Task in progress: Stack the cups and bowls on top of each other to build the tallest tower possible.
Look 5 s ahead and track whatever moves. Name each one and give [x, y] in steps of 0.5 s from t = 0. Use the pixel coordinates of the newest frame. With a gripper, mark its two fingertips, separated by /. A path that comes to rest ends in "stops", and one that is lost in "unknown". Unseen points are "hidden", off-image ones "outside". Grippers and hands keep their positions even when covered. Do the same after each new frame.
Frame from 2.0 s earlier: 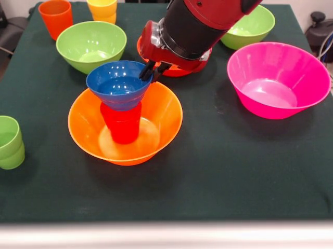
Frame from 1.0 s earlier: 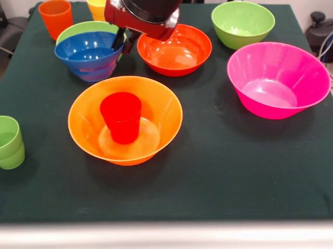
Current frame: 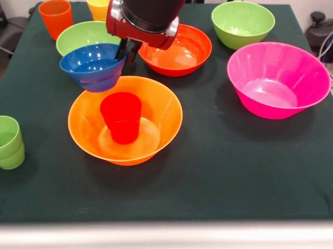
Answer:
blue bowl: [93, 67] [91, 71] [91, 75] [94, 78] [95, 78] [97, 78] [98, 78] [102, 81] [108, 86] [110, 87] [110, 80]
gripper: [125, 65]/[125, 65] [122, 70]/[122, 70] [123, 73]/[123, 73] [125, 79]/[125, 79] [126, 79]/[126, 79] [128, 79]/[128, 79] [129, 79]/[129, 79] [133, 82]/[133, 82] [140, 85]/[140, 85] [141, 84]/[141, 84] [141, 77]/[141, 77]

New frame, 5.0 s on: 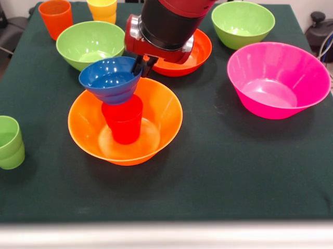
blue bowl: [110, 80] [112, 76] [112, 76] [115, 79] [117, 78] [117, 78] [113, 78] [110, 77] [110, 77] [110, 76] [109, 79]
gripper: [141, 77]/[141, 77] [142, 74]/[142, 74] [142, 74]/[142, 74] [145, 75]/[139, 74] [153, 76]/[131, 72] [153, 76]/[131, 72] [152, 76]/[132, 72] [142, 74]/[142, 74] [142, 74]/[142, 74] [142, 75]/[142, 75] [142, 81]/[142, 81]

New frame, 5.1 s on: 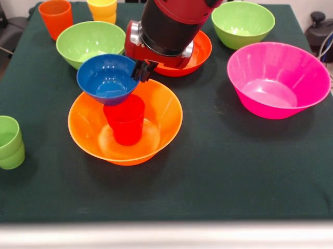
blue bowl: [109, 79] [109, 84] [113, 93] [116, 93] [121, 95] stops
gripper: [141, 82]/[141, 82] [142, 91]/[142, 91] [146, 95]/[146, 95] [148, 94]/[148, 94] [162, 95]/[139, 90] [162, 93]/[139, 88] [163, 75]/[139, 69] [164, 24]/[137, 16] [156, 16]/[128, 7] [108, 26]/[80, 16] [68, 43]/[40, 33]

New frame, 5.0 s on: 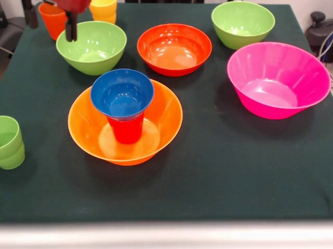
blue bowl: [122, 95] [122, 95] [122, 95] [122, 95] [112, 98] [106, 100] stops
red cup: [125, 118] [125, 118] [125, 118] [125, 118] [118, 121] [111, 123] stops
large orange bowl: [125, 120] [125, 120] [125, 120] [125, 120] [117, 123] [111, 125] stops
gripper: [71, 40]/[43, 31] [60, 72]/[33, 63] [73, 108]/[47, 101] [79, 132]/[55, 128] [65, 142]/[40, 140] [56, 148]/[29, 146] [56, 143]/[29, 141] [58, 131]/[29, 129] [50, 134]/[21, 132] [37, 136]/[9, 134] [33, 143]/[6, 141]

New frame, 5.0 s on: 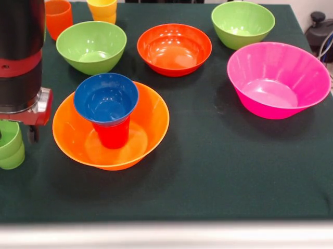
green cup: [6, 142] [6, 142] [3, 149] [1, 150] [0, 146] hidden [0, 93] [8, 67] [27, 38] [44, 26] [76, 30]
gripper: [33, 144]/[6, 142] [42, 154]/[17, 152] [22, 160]/[22, 160] [19, 161]/[19, 161] [13, 156]/[13, 156] [2, 133]/[2, 133] [7, 108]/[7, 108] [36, 76]/[36, 76] [59, 49]/[59, 49] [84, 37]/[84, 37] [115, 41]/[115, 41]

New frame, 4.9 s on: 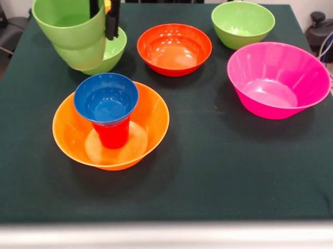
green cup: [71, 29] [98, 34] [100, 42] [97, 52] [97, 57] [99, 61] [99, 69] [98, 77] stops
gripper: [107, 39]/[107, 39] [130, 45]/[130, 45] [132, 53]/[132, 53] [128, 64]/[128, 64] [128, 68]/[128, 68] [129, 71]/[129, 71] [129, 79]/[129, 79] [127, 87]/[127, 87] stops

